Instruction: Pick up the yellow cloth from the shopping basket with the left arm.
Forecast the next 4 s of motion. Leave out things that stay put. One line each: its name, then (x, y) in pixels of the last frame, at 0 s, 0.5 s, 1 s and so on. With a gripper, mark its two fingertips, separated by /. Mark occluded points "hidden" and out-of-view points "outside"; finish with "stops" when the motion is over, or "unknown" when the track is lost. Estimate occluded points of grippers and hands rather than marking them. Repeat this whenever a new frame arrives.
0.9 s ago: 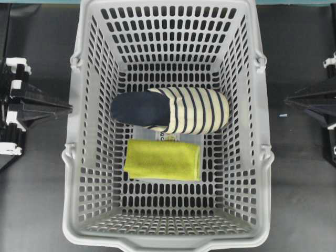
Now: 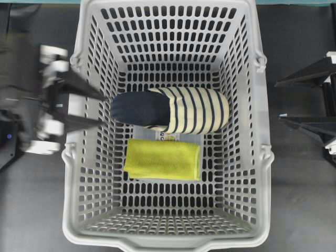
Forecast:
yellow cloth: (162, 160) (162, 160) (163, 160) (163, 160) (164, 160) (163, 153) (163, 144) (165, 135) (167, 126)
left gripper: (106, 98)/(103, 123) (139, 122)/(135, 156) (158, 139)/(154, 173) (157, 144)/(154, 166) (156, 150)/(154, 160) (153, 141)/(152, 149) (151, 130)/(150, 137) (152, 121)/(151, 128) (152, 112)/(151, 119)
right gripper: (275, 85)/(278, 119) (275, 85)/(279, 120) (276, 85)/(279, 120) (276, 86)/(280, 121) (276, 87)/(280, 121) (277, 87)/(281, 121) (278, 87)/(282, 122) (280, 86)/(284, 122) (282, 86)/(286, 121)

